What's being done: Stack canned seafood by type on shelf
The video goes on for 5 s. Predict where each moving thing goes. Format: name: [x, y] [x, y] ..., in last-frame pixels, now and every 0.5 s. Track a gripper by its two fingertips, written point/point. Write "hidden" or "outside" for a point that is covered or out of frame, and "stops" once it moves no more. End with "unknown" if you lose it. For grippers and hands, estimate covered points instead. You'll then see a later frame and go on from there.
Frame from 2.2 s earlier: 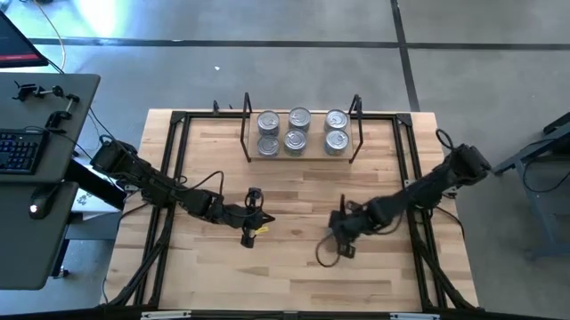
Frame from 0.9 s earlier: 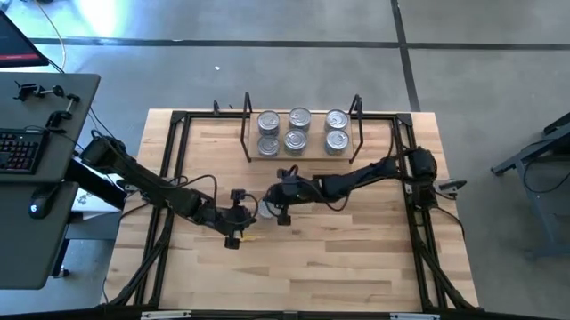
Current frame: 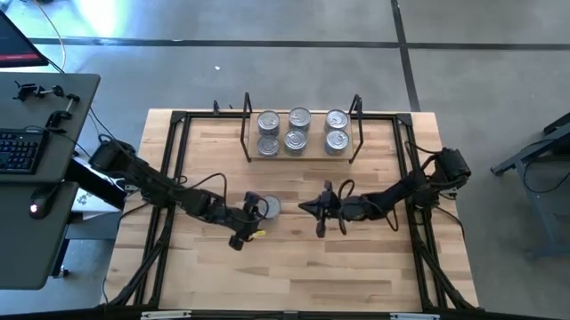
silver seafood can: [270, 207] [270, 205] [271, 205] [273, 204] [275, 204] [277, 204] [280, 204] [281, 203] [279, 202] [278, 200] [269, 173]
robot's left gripper: [266, 220]/[262, 230] [266, 219]/[261, 227] [270, 215]/[267, 224] [270, 210]/[268, 215] [274, 215]/[274, 215] [275, 212]/[275, 212] [280, 208]/[280, 208] [281, 202]/[277, 214] [279, 195]/[278, 208] [279, 201]/[278, 208] [269, 174]/[269, 180]
robot's right gripper: [298, 206]/[298, 206] [297, 206]/[297, 206] [297, 206]/[297, 206] [297, 209]/[297, 209] [292, 220]/[290, 208] [288, 214]/[284, 202] [286, 208]/[285, 200] [285, 207]/[285, 200] [284, 204]/[284, 197] [284, 207]/[283, 195] [295, 208]/[298, 193]

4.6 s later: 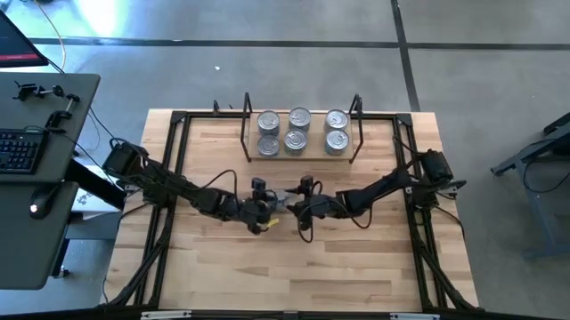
silver seafood can: [278, 200] [269, 169] [269, 147] [267, 150] [242, 149] [201, 147] [195, 147] hidden hidden hidden hidden
robot's left gripper: [278, 200]/[277, 206] [270, 166]/[270, 172] [268, 145]/[267, 152] [272, 145]/[270, 157] [276, 139]/[275, 152] [258, 159]/[258, 173] [210, 158]/[217, 166] [201, 147]/[209, 153] [200, 151]/[202, 153] [208, 173]/[209, 173] [247, 211]/[247, 211]
robot's right gripper: [285, 206]/[285, 192] [296, 209]/[299, 194] [296, 209]/[299, 194] [296, 209]/[299, 194] [296, 209]/[299, 194] [296, 210]/[299, 195] [295, 210]/[299, 195] [293, 207]/[297, 192] [293, 207]/[296, 192] [294, 217]/[297, 201] [297, 221]/[298, 205]

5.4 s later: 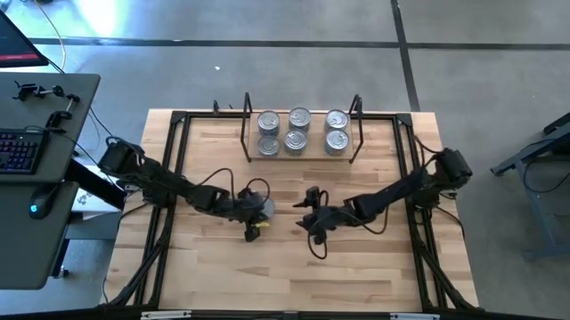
silver seafood can: [264, 208] [275, 207] [281, 210] [282, 210] [282, 208] [277, 206] [270, 173] [268, 148] stops
robot's left gripper: [267, 218]/[267, 218] [277, 212]/[277, 212] [282, 213]/[282, 213] [287, 205]/[286, 212] [286, 200]/[285, 214] [284, 206]/[283, 213] [275, 175]/[274, 181] [270, 142]/[269, 148] [275, 148]/[273, 158] [275, 148]/[273, 156] [275, 142]/[274, 148]
robot's right gripper: [296, 222]/[294, 207] [286, 215]/[282, 203] [285, 213]/[282, 202] [286, 211]/[285, 204] [285, 208]/[285, 201] [287, 212]/[286, 202] [306, 207]/[309, 191] [310, 207]/[315, 191] stops

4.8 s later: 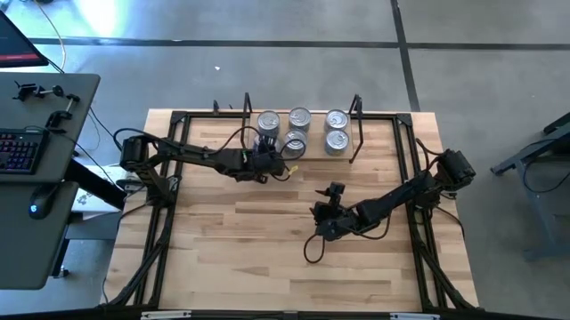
robot's left gripper: [274, 146]/[273, 152] [278, 144]/[278, 150] [280, 145]/[280, 154] [275, 137]/[276, 150] [259, 166]/[264, 177] [259, 185]/[263, 194] [257, 190]/[260, 200] stops
robot's right gripper: [310, 208]/[315, 191] [310, 208]/[315, 191] [310, 208]/[315, 191] [310, 208]/[315, 192] [327, 198]/[335, 186] [299, 176]/[302, 170] [288, 140]/[288, 140] [294, 136]/[294, 136] [306, 143]/[306, 143] [302, 142]/[302, 142] [287, 143]/[287, 143]

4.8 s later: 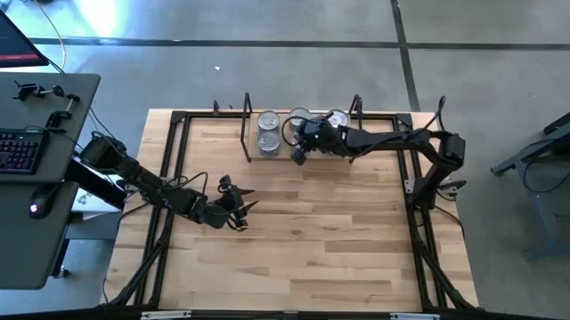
robot's left gripper: [255, 192]/[258, 201] [257, 191]/[261, 199] [273, 155]/[274, 157] [271, 143]/[271, 143] [278, 146]/[278, 146] [248, 162]/[248, 162] [226, 154]/[226, 154] [216, 157]/[216, 157] [223, 169]/[223, 169] stops
robot's right gripper: [295, 138]/[295, 138] [317, 156]/[317, 156] [333, 197]/[333, 197] [306, 204]/[306, 204] [310, 203]/[310, 203] [340, 194]/[340, 194] [351, 187]/[351, 187] [354, 193]/[354, 193] [353, 191]/[353, 191] [356, 191]/[356, 191] [359, 182]/[359, 182]

